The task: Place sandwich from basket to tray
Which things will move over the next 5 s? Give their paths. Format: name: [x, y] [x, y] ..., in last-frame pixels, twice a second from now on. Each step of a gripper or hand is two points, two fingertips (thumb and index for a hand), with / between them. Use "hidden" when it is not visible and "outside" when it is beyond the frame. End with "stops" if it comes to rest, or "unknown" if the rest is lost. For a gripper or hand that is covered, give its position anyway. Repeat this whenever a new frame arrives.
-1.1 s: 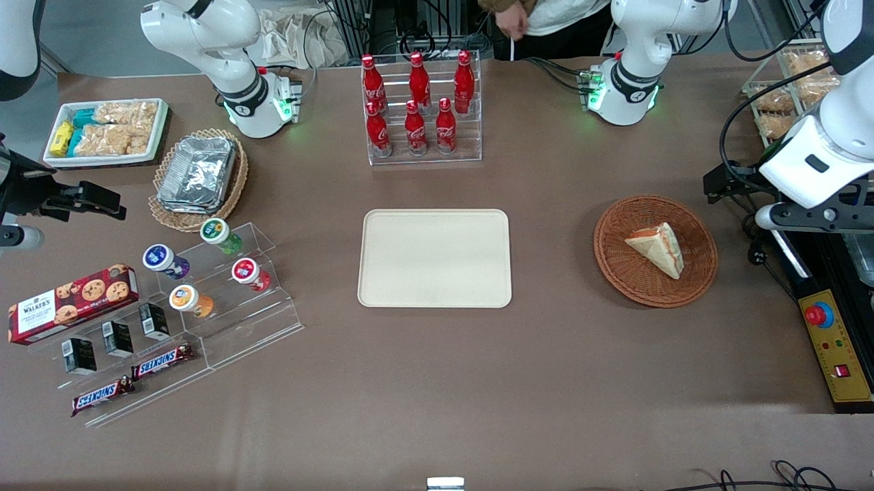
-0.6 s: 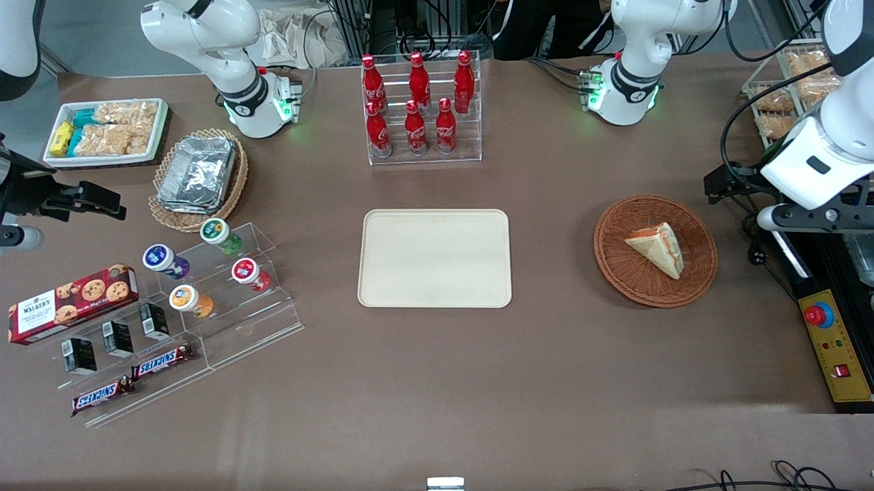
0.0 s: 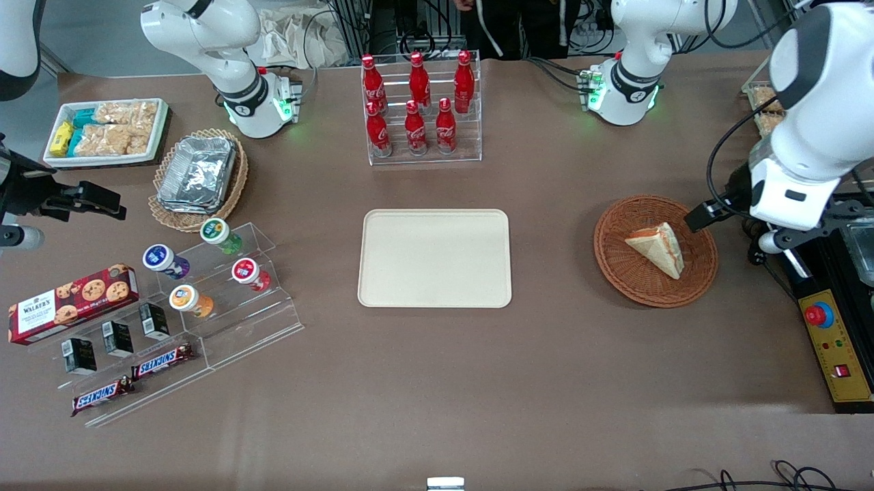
triangular sandwich: [658, 248] [658, 248] [658, 248] [658, 248] [663, 247] [678, 242] [693, 238] [654, 240] [606, 243] [554, 248] [507, 265]
bystander's hand: [472, 4]/[467, 11] outside [405, 22]/[400, 31] [368, 39]/[363, 47] [344, 31]/[338, 39] [386, 22]/[380, 30] [429, 12]/[422, 21] [450, 20]/[443, 28] [467, 30]/[461, 38] [486, 38]/[480, 46] [505, 23]/[497, 33]
gripper: [691, 230]/[736, 210] [676, 229]/[705, 202] [665, 239]/[685, 210] [661, 246]/[678, 219] [652, 250]/[668, 223] [656, 248]/[663, 236] [678, 237]/[684, 231] [735, 192]/[747, 187] [665, 186]/[679, 184] [550, 222]/[563, 220] [497, 248]/[508, 247]

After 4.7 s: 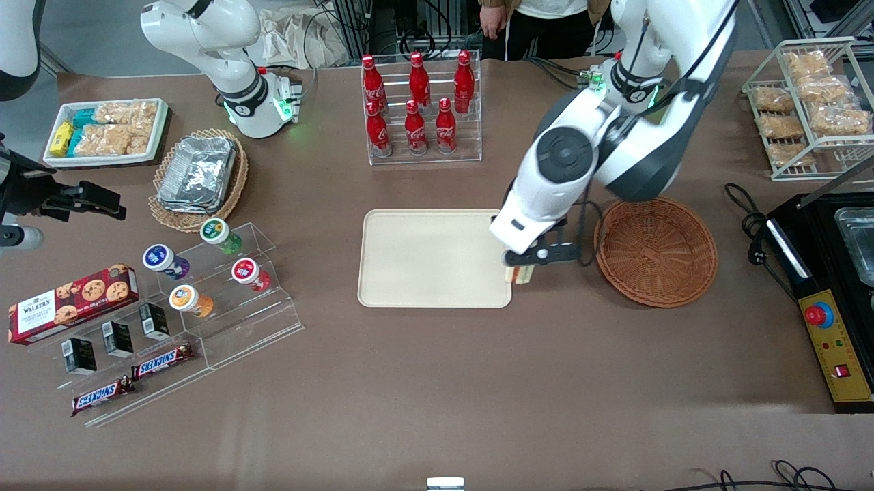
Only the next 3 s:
triangular sandwich: [519, 259] [500, 268] stops
bystander's hand: [501, 29]/[494, 38] [508, 20]/[499, 29] [497, 27]/[489, 37] [490, 28]/[483, 38] [484, 29]/[477, 39] [488, 31]/[481, 40] [500, 31]/[492, 41]
gripper: [516, 235]/[528, 234] [492, 252]/[502, 251] [490, 254]/[500, 253] [476, 259]/[510, 254] [488, 270]/[527, 258] [548, 252]/[595, 237] [641, 203]/[698, 199]

